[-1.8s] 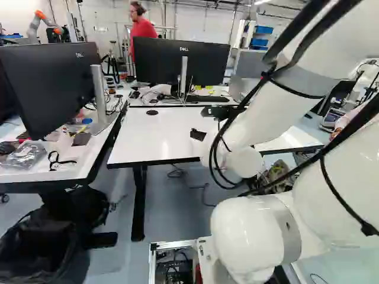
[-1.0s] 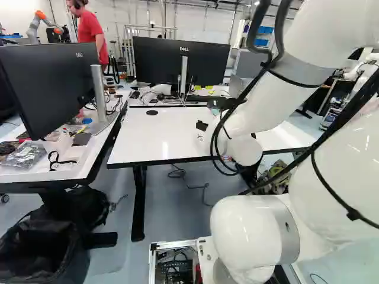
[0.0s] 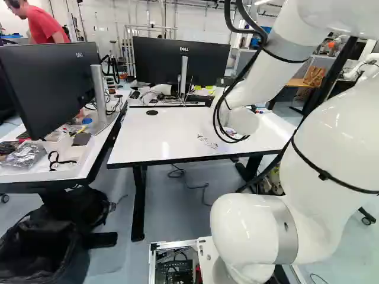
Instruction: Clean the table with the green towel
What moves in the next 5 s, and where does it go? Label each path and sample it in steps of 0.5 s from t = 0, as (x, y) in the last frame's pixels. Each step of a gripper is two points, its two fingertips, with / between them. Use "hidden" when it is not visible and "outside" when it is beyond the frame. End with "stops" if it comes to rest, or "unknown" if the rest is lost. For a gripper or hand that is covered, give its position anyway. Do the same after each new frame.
robot's right gripper: (210, 101)/(234, 103) (212, 97)/(235, 99) (214, 94)/(236, 96) (216, 93)/(237, 95) (217, 94)/(237, 96) (218, 98)/(236, 100) (219, 102)/(236, 105) (219, 108)/(236, 111) (219, 111)/(235, 114) (224, 112)/(229, 113) (226, 110)/(228, 111)

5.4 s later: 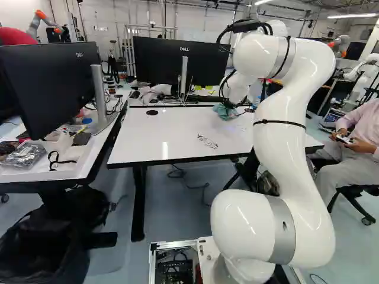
green towel: (226, 111) (227, 109) (229, 107) (231, 111) (233, 116) (234, 122) (236, 127) (240, 128) stops
robot's right gripper: (227, 107)/(229, 107) (228, 102)/(230, 103) (230, 101)/(232, 101) (232, 103)/(234, 104) (233, 108)/(235, 109) (234, 116)/(236, 116) (236, 123)/(239, 124) (242, 124)/(244, 125) (244, 124)/(246, 124) (242, 128)/(245, 129) (242, 129)/(244, 130)

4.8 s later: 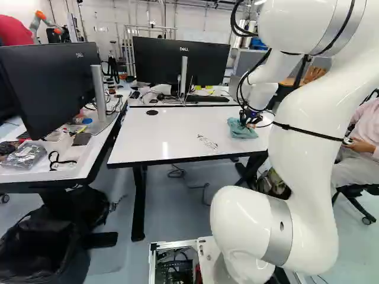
green towel: (243, 128) (242, 127) (238, 125) (235, 125) (239, 128) (243, 127) (244, 126) (239, 125) (236, 126) (238, 129) (239, 130)
robot's right gripper: (242, 129)/(244, 130) (242, 127)/(244, 128) (237, 123)/(239, 124) (233, 126)/(236, 126) (238, 130)/(240, 130) (244, 129)/(246, 129) (244, 125)/(247, 126) (238, 123)/(240, 124) (235, 126)/(237, 127) (238, 130)/(240, 131) (238, 128)/(241, 129)

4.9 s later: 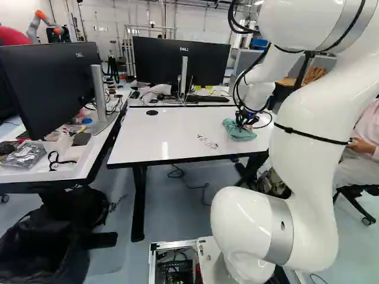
green towel: (239, 130) (236, 127) (230, 127) (223, 128) (220, 129) (218, 129) (213, 130) (209, 133) (207, 139) (206, 145) (205, 148)
robot's right gripper: (238, 129)/(241, 129) (237, 123)/(240, 124) (230, 121)/(233, 121) (223, 122)/(226, 123) (221, 122)/(223, 123) (218, 120)/(221, 120) (212, 120)/(215, 121) (209, 125)/(212, 125) (207, 131)/(210, 132) (206, 139)/(208, 139) (205, 143)/(208, 143)

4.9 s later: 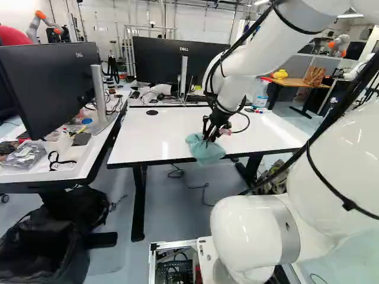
green towel: (205, 148) (205, 148) (205, 149) (211, 147) (216, 146) (214, 142) (211, 137) (205, 136) (200, 137) (197, 142) (201, 146)
robot's right gripper: (205, 143)/(208, 143) (205, 144)/(208, 144) (204, 147)/(207, 148) (212, 147)/(215, 148) (218, 144)/(221, 145) (215, 138)/(218, 139) (212, 133)/(214, 133) (204, 131)/(206, 131) (198, 133)/(200, 134) (197, 139)/(199, 139) (202, 144)/(205, 144)

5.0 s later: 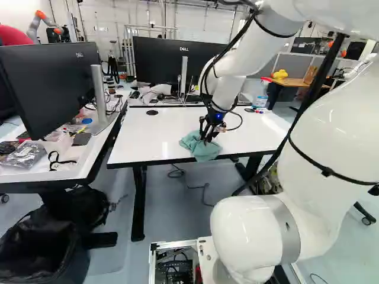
green towel: (201, 146) (207, 144) (203, 141) (199, 138) (194, 135) (192, 134) (189, 134) (184, 138) (182, 143) stops
robot's right gripper: (202, 144)/(205, 144) (209, 141)/(211, 142) (207, 136)/(210, 136) (201, 132)/(203, 132) (193, 132)/(195, 133) (192, 129)/(195, 129) (186, 126)/(189, 127) (179, 130)/(182, 130) (178, 135)/(181, 135) stops

